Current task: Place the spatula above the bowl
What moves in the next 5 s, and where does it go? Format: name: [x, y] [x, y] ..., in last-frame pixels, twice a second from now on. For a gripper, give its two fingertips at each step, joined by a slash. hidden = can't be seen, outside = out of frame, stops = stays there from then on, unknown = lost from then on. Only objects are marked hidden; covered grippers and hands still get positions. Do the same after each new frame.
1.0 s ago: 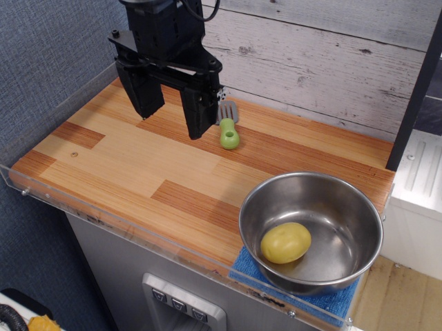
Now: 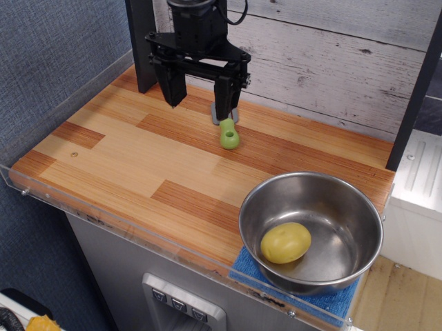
gray spatula with green handle: [228, 125] [228, 125] [225, 121] [222, 117] [220, 115] [221, 112] [239, 101] [315, 109] [369, 141] [342, 148] [327, 153]
black robot gripper: [174, 106]/[222, 120] [183, 122]/[230, 134] [185, 138]/[231, 147] [191, 138]/[237, 143] [198, 137]/[236, 140] [204, 137]/[229, 140] [220, 124]/[247, 129] [291, 133]/[321, 142] [345, 169]/[379, 174] [319, 174]/[351, 181] [297, 163]/[334, 170]

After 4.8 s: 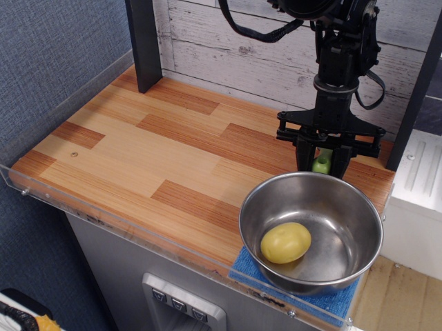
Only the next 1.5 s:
black robot gripper: [304, 177]/[334, 184] [286, 143]/[334, 150] [245, 112]/[301, 120] [170, 86]/[220, 99]

